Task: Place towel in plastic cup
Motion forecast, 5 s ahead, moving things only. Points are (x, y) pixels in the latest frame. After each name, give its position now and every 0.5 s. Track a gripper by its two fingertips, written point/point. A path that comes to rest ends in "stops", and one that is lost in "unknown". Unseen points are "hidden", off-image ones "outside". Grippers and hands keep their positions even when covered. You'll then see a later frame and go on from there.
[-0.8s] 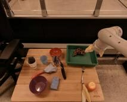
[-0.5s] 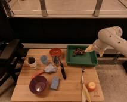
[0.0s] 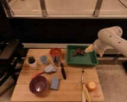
robot's right gripper: (88, 51)/(102, 55) (88, 51)/(102, 55) (88, 51)/(102, 55) (88, 52)/(102, 55) (80, 52)/(94, 55) (65, 55)/(79, 56) (64, 55)/(78, 57) (60, 57)/(74, 59) (50, 60)/(63, 63) (48, 61)/(60, 66) (47, 61)/(58, 66)

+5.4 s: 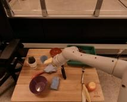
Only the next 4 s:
grey-blue towel: (50, 68) (50, 68) (50, 69) (49, 69) (46, 68) (43, 66) (41, 62) (42, 59) (42, 59)
robot's right gripper: (46, 63)/(57, 67) (46, 66)/(57, 70) (45, 66)/(56, 69) (46, 66)/(55, 69) (50, 67)/(51, 68) (48, 64)/(48, 64) (43, 61)/(45, 62) (42, 56)/(49, 59) (42, 55)/(51, 58)

